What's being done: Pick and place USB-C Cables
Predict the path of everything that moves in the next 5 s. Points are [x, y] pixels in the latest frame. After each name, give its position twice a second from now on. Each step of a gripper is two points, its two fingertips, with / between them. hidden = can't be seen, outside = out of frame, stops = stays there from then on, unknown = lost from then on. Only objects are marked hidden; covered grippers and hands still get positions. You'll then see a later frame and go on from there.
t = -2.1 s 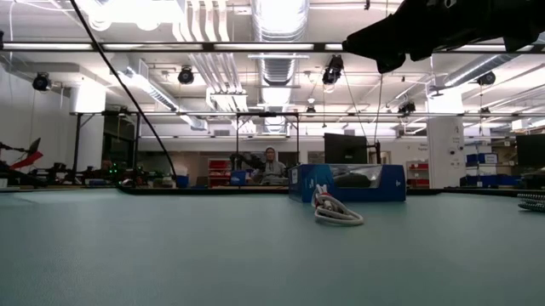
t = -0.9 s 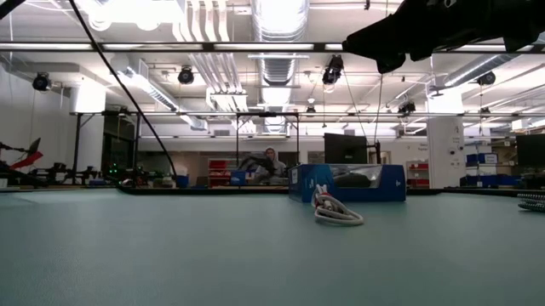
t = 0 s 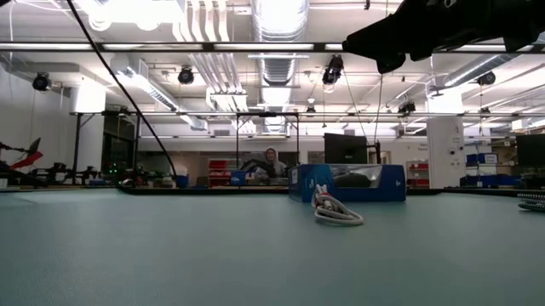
white coiled cable with red tie: [336, 208] [336, 208] [336, 208] [336, 208] [336, 208] [336, 208] [336, 208] [334, 208] [330, 203] [334, 190] [296, 138]
robot's left gripper: outside outside outside outside [36, 7]/[36, 7] [169, 20]/[169, 20] [183, 54]/[183, 54] [178, 65]/[178, 65] [176, 70]/[176, 70] [181, 65]/[181, 65] [196, 45]/[196, 45]
robot's right gripper: [346, 39]/[342, 43] [347, 44]/[343, 48] [347, 44]/[343, 48] [343, 35]/[340, 41] [329, 34]/[328, 41] [328, 72]/[329, 77] [345, 139]/[353, 146] [333, 172]/[361, 182] [312, 213]/[340, 217] [326, 209]/[332, 210] [285, 139]/[286, 140]

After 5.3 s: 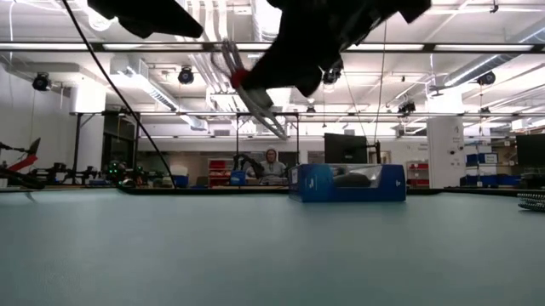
white coiled cable with red tie: [250, 90] [253, 52] [254, 41] [254, 41] [255, 42] [254, 39] [247, 20] hidden hidden hidden hidden
robot's left gripper: [198, 31]/[198, 31] [199, 27]/[198, 22] [223, 29]/[226, 4] [255, 29]/[263, 6] [263, 19]/[264, 16] [261, 12]/[262, 11] outside outside outside outside outside
robot's right gripper: [242, 84]/[242, 86] [251, 40]/[251, 42] [252, 33]/[251, 34] [252, 33]/[251, 34] [252, 36]/[251, 37] [263, 14]/[259, 34] outside outside outside outside/[308, 6] outside/[308, 7]

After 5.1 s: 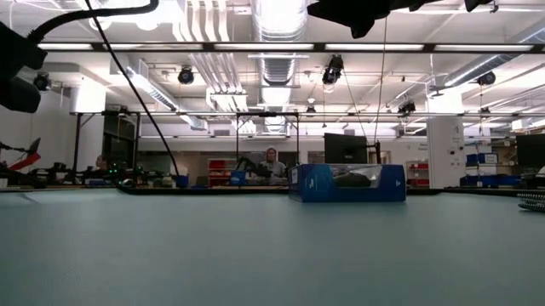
robot's left gripper: outside outside outside outside outside outside outside [124, 42]/[100, 38] [179, 36]/[163, 39] [182, 39]/[166, 42] [181, 42]/[165, 45]
robot's right gripper: outside/[308, 7] outside/[308, 9] outside/[308, 10] outside/[309, 11] outside/[309, 11] outside/[309, 11] [313, 3]/[310, 19] [339, 48]/[337, 71] [476, 82]/[484, 114] outside outside

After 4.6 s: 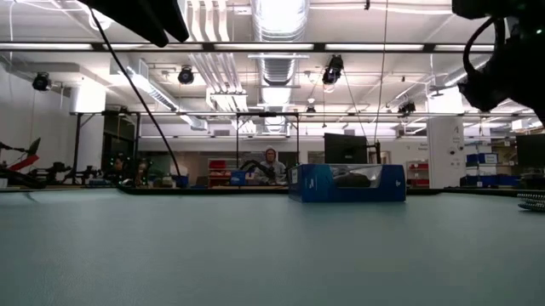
black and white braided cable: [534, 202] [534, 202] [534, 202] [527, 194] [519, 186] [421, 138] [321, 49] [305, 19] [314, 17] [318, 19] [319, 19]
robot's left gripper: [182, 39]/[166, 42] [181, 42]/[165, 45] [183, 40]/[167, 43] [197, 25]/[184, 26] [212, 7]/[201, 3] outside [252, 4]/outside [268, 20]/[273, 11] [276, 14]/[282, 3] outside [321, 1]/outside
robot's right gripper: outside outside outside outside outside [406, 138]/[405, 140] [309, 41]/[308, 43] outside outside outside outside

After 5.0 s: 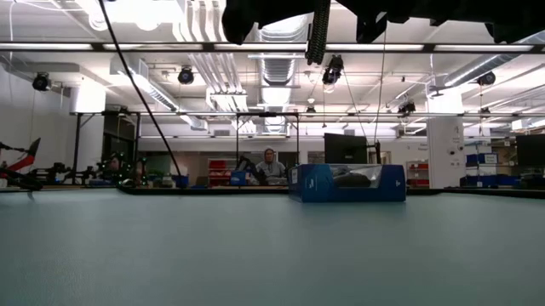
black and white braided cable: [319, 19] [322, 17] [323, 18] [321, 21] [319, 24] [213, 16] [106, 8] hidden hidden hidden hidden
robot's left gripper: [321, 1]/outside outside outside outside [320, 9]/[322, 8] [303, 17]/[304, 15] [80, 24]/[77, 21] outside outside outside outside
robot's right gripper: outside outside outside outside outside outside outside outside/[344, 11] [339, 15]/[334, 34] stops

